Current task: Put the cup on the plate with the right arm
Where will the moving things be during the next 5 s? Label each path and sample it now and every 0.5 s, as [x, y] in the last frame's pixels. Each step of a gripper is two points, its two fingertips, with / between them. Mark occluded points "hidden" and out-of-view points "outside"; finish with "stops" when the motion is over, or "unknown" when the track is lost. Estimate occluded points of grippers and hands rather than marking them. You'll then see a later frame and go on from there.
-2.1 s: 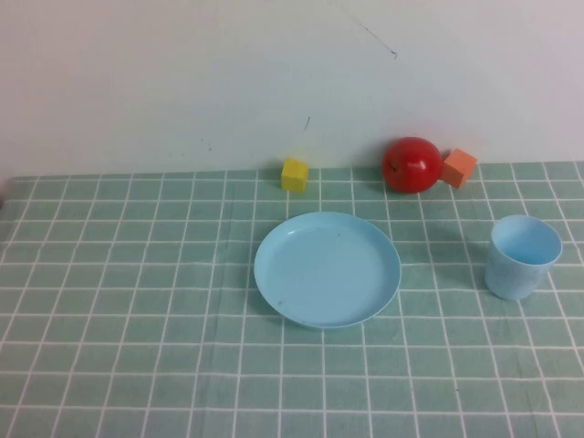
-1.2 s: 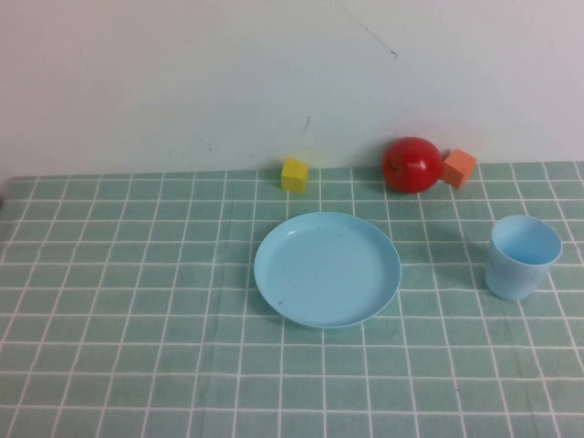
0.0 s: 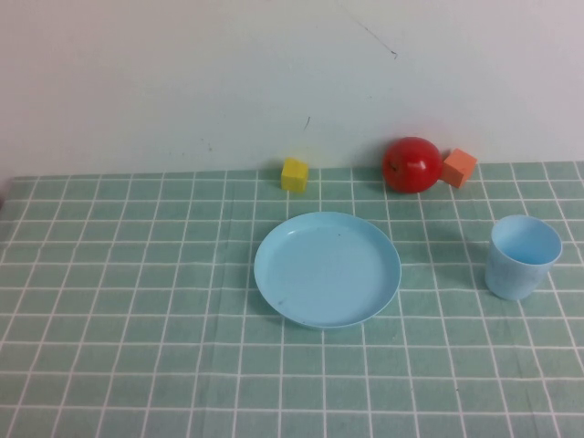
light blue cup: [523, 257] [523, 257] [523, 257] [523, 257] [523, 257] [523, 257] [523, 257] [523, 257] [523, 257] [437, 219] [360, 237]
black robot gripper: outside outside outside outside outside outside outside outside [529, 249]/[538, 245] [449, 207]/[458, 204] [368, 230]/[377, 227]

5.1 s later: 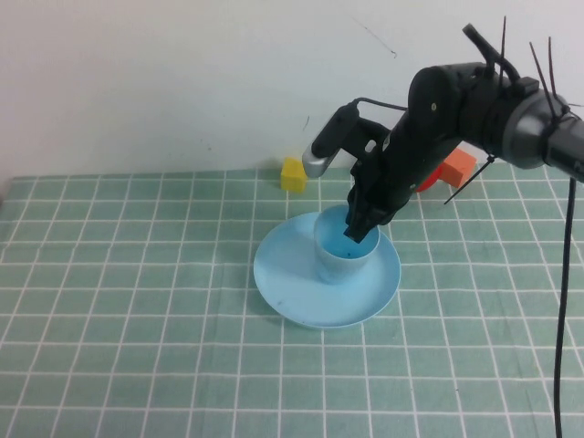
black robot gripper: [352, 238]/[361, 235] [334, 220]/[358, 214] outside outside outside outside outside outside outside outside outside

